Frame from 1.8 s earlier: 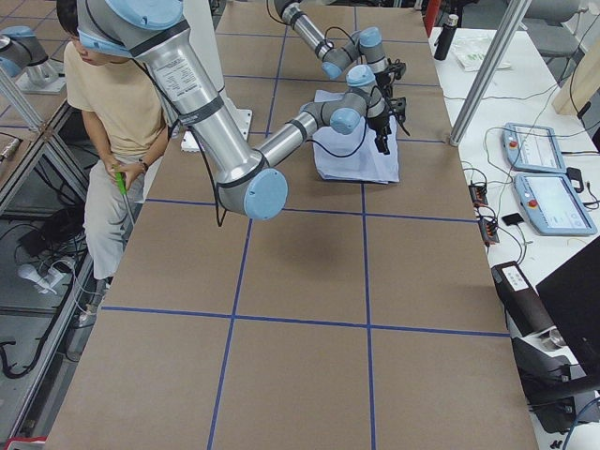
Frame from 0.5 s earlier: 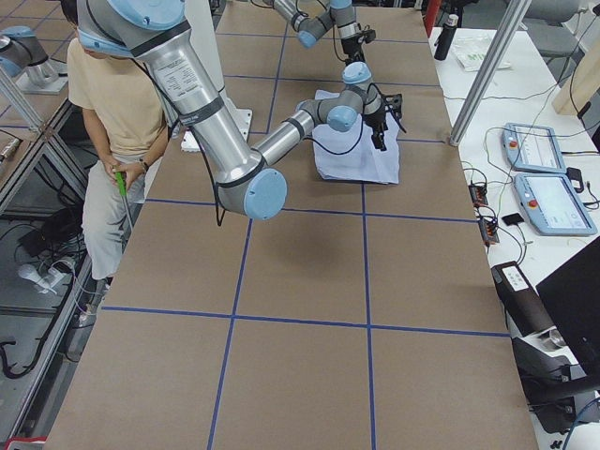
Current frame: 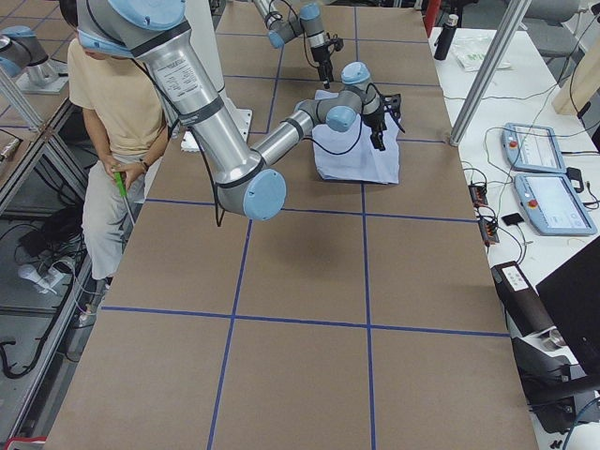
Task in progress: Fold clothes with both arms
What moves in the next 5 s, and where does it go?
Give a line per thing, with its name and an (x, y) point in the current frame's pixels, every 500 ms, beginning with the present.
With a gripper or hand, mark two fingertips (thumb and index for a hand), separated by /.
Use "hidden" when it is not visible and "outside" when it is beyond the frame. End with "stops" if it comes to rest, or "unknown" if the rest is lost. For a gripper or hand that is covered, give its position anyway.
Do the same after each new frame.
light blue shirt: (356, 138) (356, 138) (356, 138) (356, 134) (355, 130) (363, 123) (376, 115) stops
green-handled reacher tool: (129, 214) (127, 214) (125, 214) (120, 215) (115, 217) (112, 217) (112, 217) (116, 210) (120, 203) stops
human hand on the left: (120, 171)/(116, 179) (119, 169)/(115, 178) (118, 168)/(114, 177) (117, 166)/(113, 176) (116, 164)/(112, 174) (115, 163)/(112, 173) (115, 163)/(112, 173) (114, 160)/(110, 169) (114, 156)/(108, 164) (113, 153)/(107, 161) (112, 150)/(107, 158)
human hand on the right: (116, 169)/(122, 186) (115, 167)/(121, 186) (114, 166)/(120, 185) (114, 164)/(118, 184) (114, 163)/(116, 182) (114, 162)/(115, 182) (114, 162)/(115, 182) (113, 163)/(114, 180) stops
robot's left gripper: (332, 83)/(327, 90) (321, 91)/(318, 97) (319, 94)/(317, 99) (318, 98)/(317, 98) (328, 88)/(328, 88) (383, 76)/(383, 77) (417, 79)/(416, 80) (412, 69)/(408, 78) (381, 51)/(378, 58) (338, 58)/(339, 63) (319, 87)/(326, 90)
robot's right gripper: (384, 131)/(383, 150) (384, 131)/(383, 150) (384, 131)/(383, 150) (384, 131)/(383, 150) (384, 131)/(383, 150) (384, 131)/(383, 150) (383, 131)/(382, 150) (376, 122)/(373, 141) (359, 115)/(352, 132) (350, 115)/(343, 131) (350, 115)/(343, 132)

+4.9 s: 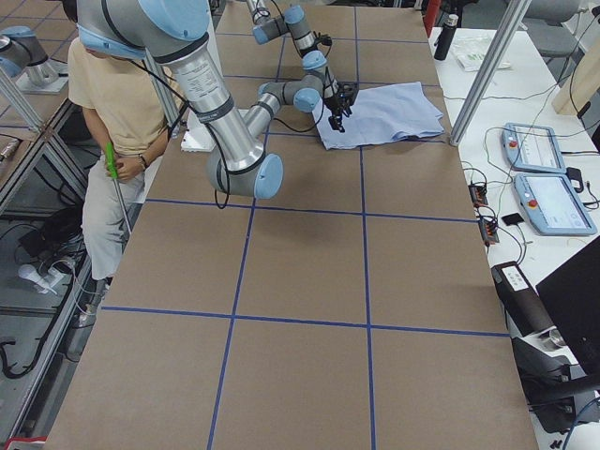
human hand on the left: (112, 150)/(107, 158) (112, 150)/(107, 158) (112, 150)/(107, 158) (108, 149)/(103, 157) (101, 146)/(97, 155) (103, 122)/(104, 128) (103, 117)/(106, 123) (103, 118)/(105, 125) (103, 116)/(105, 122) (103, 107)/(106, 113) (104, 118)/(104, 124)
robot's left gripper: (320, 83)/(327, 86) (315, 101)/(322, 103) stops
robot's right gripper: (350, 115)/(343, 132) (349, 116)/(343, 133) (348, 115)/(342, 132) (343, 118)/(333, 132) (337, 125)/(327, 136) (334, 127)/(324, 138) (334, 127)/(326, 136) (333, 129)/(328, 134) (331, 126)/(325, 134) (325, 129)/(315, 140) (325, 130)/(316, 139)

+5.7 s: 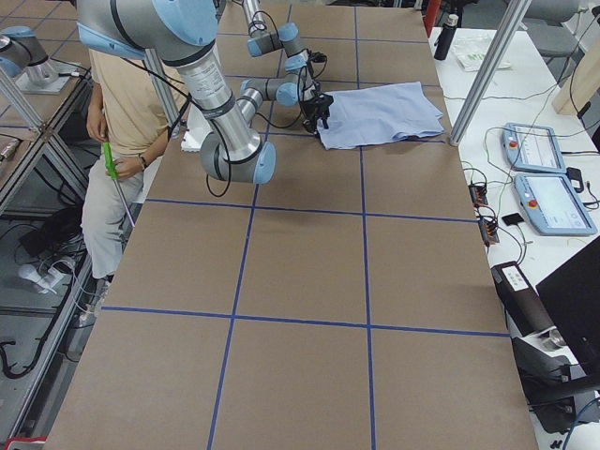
light blue shirt: (377, 116) (378, 116) (379, 115) (378, 114) (368, 116) (346, 121) (341, 123) (340, 124) (347, 123) (355, 122) (361, 122)
green-handled reacher tool: (123, 197) (121, 201) (119, 205) (114, 210) (110, 213) (110, 217) (107, 222) (104, 227) (102, 230) (100, 233) (96, 234)
human hand on the left: (105, 135)/(102, 143) (108, 143)/(105, 151) (112, 151)/(108, 160) (114, 153)/(110, 161) (115, 155)/(110, 163) (116, 159)/(110, 167) stops
robot's left gripper: (318, 104)/(318, 104) (318, 104)/(318, 104) (318, 104)/(318, 104) (317, 101)/(317, 101) (313, 98)/(313, 98) (299, 95)/(299, 95) (291, 87)/(291, 87) (302, 83)/(302, 83) (331, 77)/(331, 77) (360, 85)/(360, 85) (375, 92)/(375, 92)
robot's right gripper: (326, 129)/(318, 137) (328, 129)/(321, 136) (328, 131)/(325, 133) (331, 128)/(331, 129) (321, 125)/(321, 126) (292, 111)/(292, 112) (282, 106)/(282, 106) (302, 102)/(302, 103) (328, 97)/(327, 98) (353, 99)/(352, 100) (367, 106)/(366, 107)

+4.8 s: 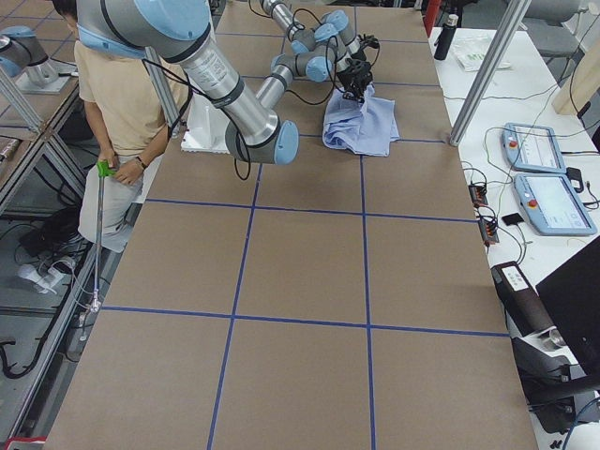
green-handled reacher tool: (98, 234) (92, 232) (86, 231) (90, 231) (95, 231) (100, 229) (101, 229) (102, 228) (108, 224) (117, 219) (120, 218)
human hand on the left: (113, 162)/(106, 170) (118, 156)/(111, 164) (122, 151)/(115, 159) stops
robot's left gripper: (371, 89)/(371, 89) (377, 96)/(377, 96) (381, 97)/(382, 97) (382, 88)/(385, 93) (369, 60)/(368, 68) (361, 22)/(354, 32) outside outside outside outside outside
robot's right gripper: (364, 103)/(363, 104) (369, 111)/(369, 112) (372, 113)/(371, 114) (383, 104)/(376, 115) (382, 105)/(377, 121) (373, 140)/(374, 160) (353, 207)/(360, 232) (303, 263)/(305, 295) (302, 274)/(302, 305) (305, 278)/(306, 309) (306, 278)/(307, 309)

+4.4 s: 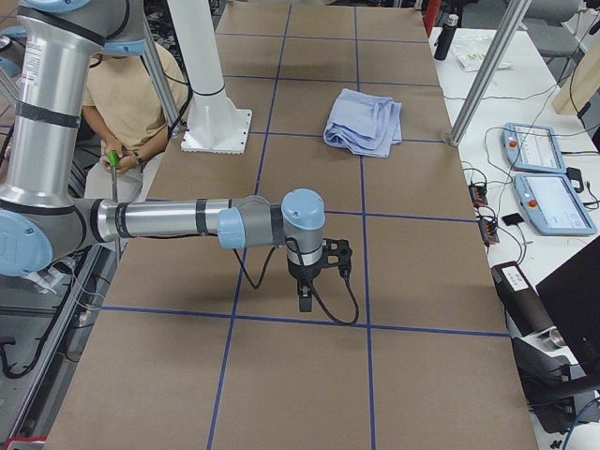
robot's left gripper: outside outside outside stops

